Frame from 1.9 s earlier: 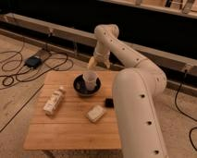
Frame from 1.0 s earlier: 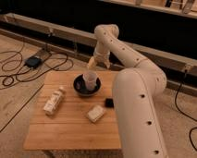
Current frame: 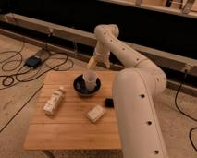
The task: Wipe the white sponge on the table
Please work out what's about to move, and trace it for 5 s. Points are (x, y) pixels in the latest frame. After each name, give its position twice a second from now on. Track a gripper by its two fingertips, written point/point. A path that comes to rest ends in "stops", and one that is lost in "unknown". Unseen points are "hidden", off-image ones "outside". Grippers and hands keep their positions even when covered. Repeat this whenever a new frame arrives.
robot's right gripper: (105, 71)/(88, 73) (105, 71)/(88, 73) (108, 72)/(90, 75) (110, 76)/(91, 80) (111, 90)/(92, 94) (107, 103)/(86, 108) (101, 109)/(81, 117) (101, 112)/(82, 121) (100, 113)/(81, 123) (96, 115)/(86, 121) (91, 117)/(90, 118)

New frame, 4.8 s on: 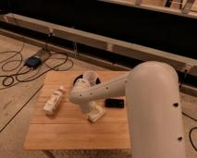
white sponge: (96, 113) (98, 112) (100, 110) (93, 112) (94, 119) (104, 121) (106, 118) (99, 115) (91, 114) (93, 124) (104, 124)
robot's right gripper: (93, 117)/(88, 119) (93, 116)/(92, 117) (94, 112)/(93, 113) (86, 113)/(85, 113) (86, 121)/(84, 121) (100, 123)/(99, 123) (106, 115)/(104, 115) (96, 111)/(95, 111) (86, 115)/(85, 115) (85, 125)/(83, 125) (99, 125)/(98, 126)

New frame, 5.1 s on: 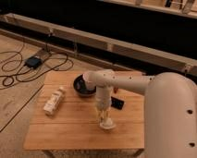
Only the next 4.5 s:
white sponge: (107, 124) (109, 113) (98, 108) (99, 116) (100, 124) (101, 122) (103, 115) (103, 110) (100, 111) (95, 116)
robot's right gripper: (101, 124)/(100, 124) (104, 114)/(103, 114) (93, 109)/(92, 109) (82, 115)/(81, 115) (88, 127)/(86, 127) (100, 123)/(99, 123) (100, 112)/(99, 113) (103, 110)/(91, 114) (104, 108)/(86, 115) (104, 107)/(85, 114)

